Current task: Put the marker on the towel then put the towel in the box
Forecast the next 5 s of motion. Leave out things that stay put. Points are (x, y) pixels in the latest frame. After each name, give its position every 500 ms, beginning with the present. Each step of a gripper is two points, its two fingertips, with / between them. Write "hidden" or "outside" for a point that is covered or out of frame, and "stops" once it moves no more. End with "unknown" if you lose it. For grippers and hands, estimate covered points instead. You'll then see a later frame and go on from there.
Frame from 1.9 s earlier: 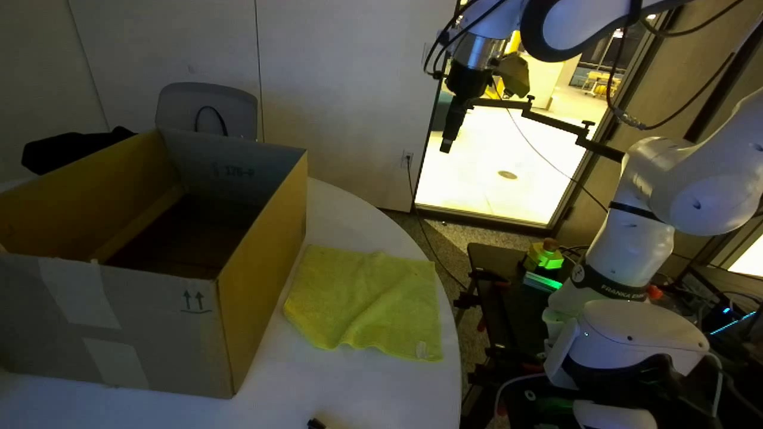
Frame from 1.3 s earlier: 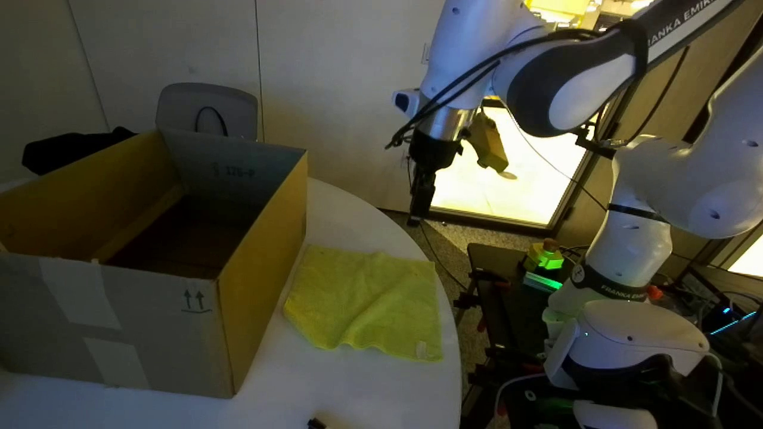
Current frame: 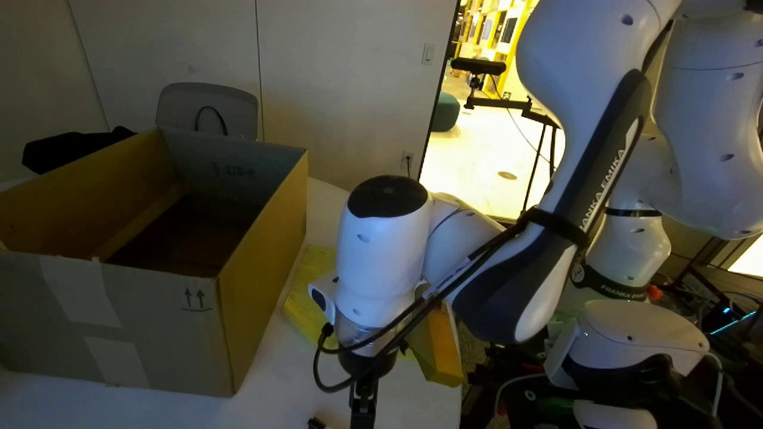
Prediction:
black and white marker: (320, 425) hidden hidden hidden hidden hidden (345, 345) (352, 293) (363, 290) stops
gripper: (361, 373)/outside (357, 407)/outside (348, 416)/outside outside outside (342, 409)/(343, 418) (339, 344)/(339, 350) (350, 296)/(349, 301) (363, 294)/(362, 298) (367, 286)/(364, 302) (378, 269)/(370, 301)

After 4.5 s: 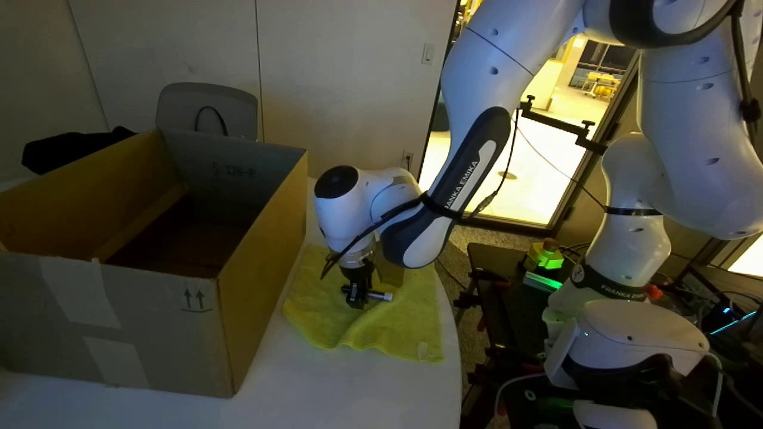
yellow towel: (365, 302) (364, 302) (364, 303) (364, 304) (364, 304) (363, 304) (360, 301) (359, 295) (361, 285) (364, 276) (364, 276)
gripper: (367, 287)/(364, 302) (377, 269)/(369, 301) (396, 288)/(392, 323) (411, 322)/(418, 362) (412, 330)/(422, 371) (412, 338)/(419, 367) (409, 341)/(410, 346) (393, 301)/(393, 305) (395, 266)/(393, 269) (403, 249)/(401, 251) (409, 248)/(398, 259)

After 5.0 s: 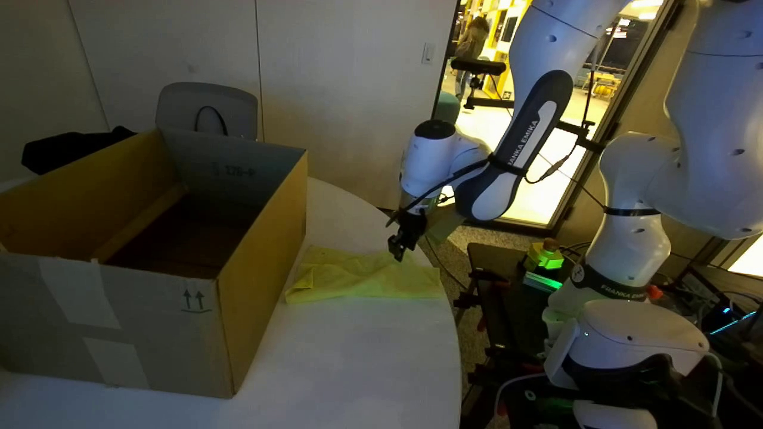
gripper: (409, 248)/(398, 259) (411, 247)/(393, 268) (415, 258)/(411, 284) (405, 252)/(413, 278) (399, 253)/(418, 277) (406, 254)/(427, 278) (412, 256)/(432, 279) (419, 273)/(437, 297) (425, 276)/(437, 298) (429, 285)/(433, 292) (424, 281)/(425, 285)

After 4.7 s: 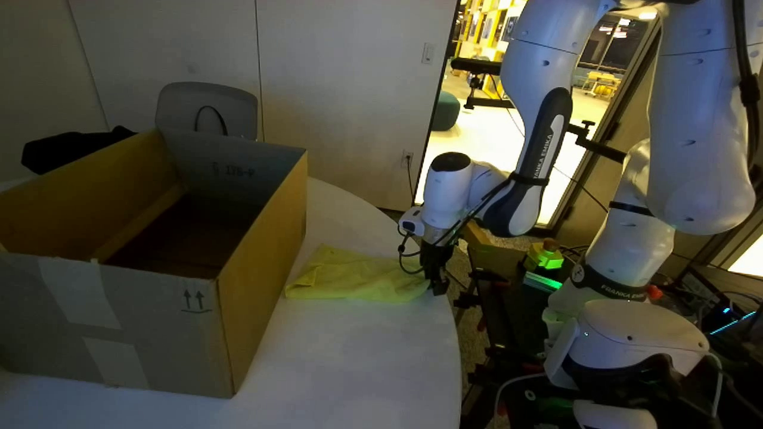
yellow towel: (361, 276) (355, 275) (346, 275) (337, 274) (330, 275) (328, 276) (327, 278) (326, 279) (326, 281) (323, 284) (318, 287)
gripper: (429, 287)/(430, 291) (417, 269)/(419, 273) (397, 253)/(399, 257) (372, 249)/(373, 254) (348, 253)/(347, 258) (337, 259)/(330, 270) (346, 248)/(328, 275) (350, 250)/(335, 282) (361, 258)/(363, 292) (345, 259)/(361, 288) (332, 272)/(351, 296)

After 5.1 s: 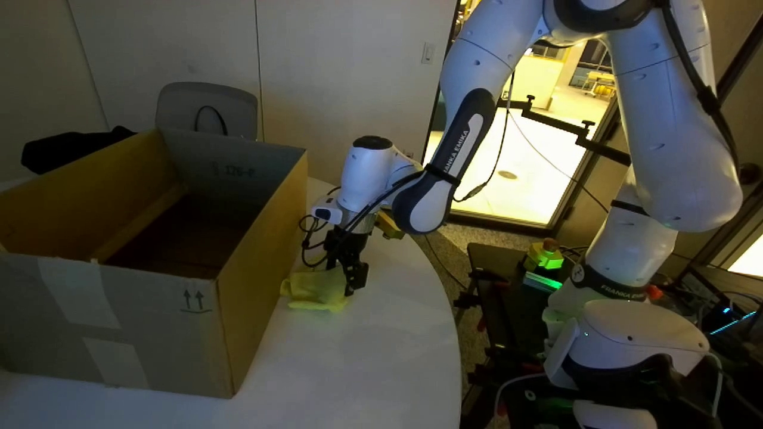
yellow towel: (316, 287) (314, 284) (330, 274) (348, 264) (348, 213) (333, 158) (279, 125) (221, 157) (199, 192) (196, 222) (197, 250)
gripper: (330, 270)/(348, 294) (331, 272)/(341, 290) (335, 275)/(337, 280) (359, 264)/(360, 268) (363, 218)/(363, 222) (344, 139)/(343, 142) (288, 107)/(285, 110) (221, 152)/(216, 155) (200, 182)/(193, 187) (217, 161)/(196, 183) (278, 134)/(259, 158)

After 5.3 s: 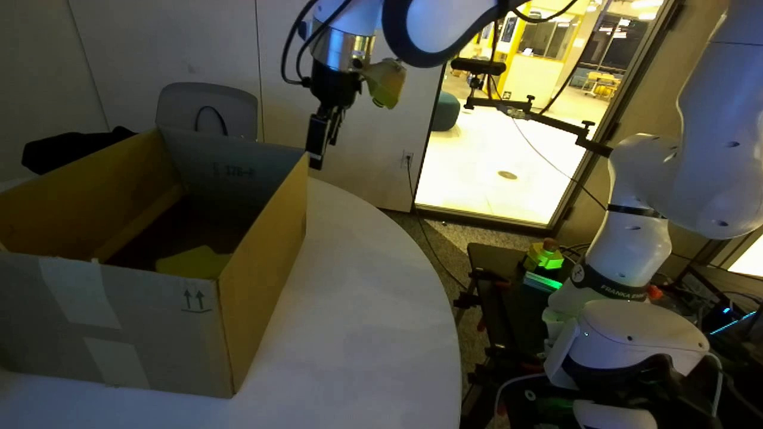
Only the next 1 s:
gripper: (328, 142)/(314, 165) (405, 176)/(399, 202) unknown

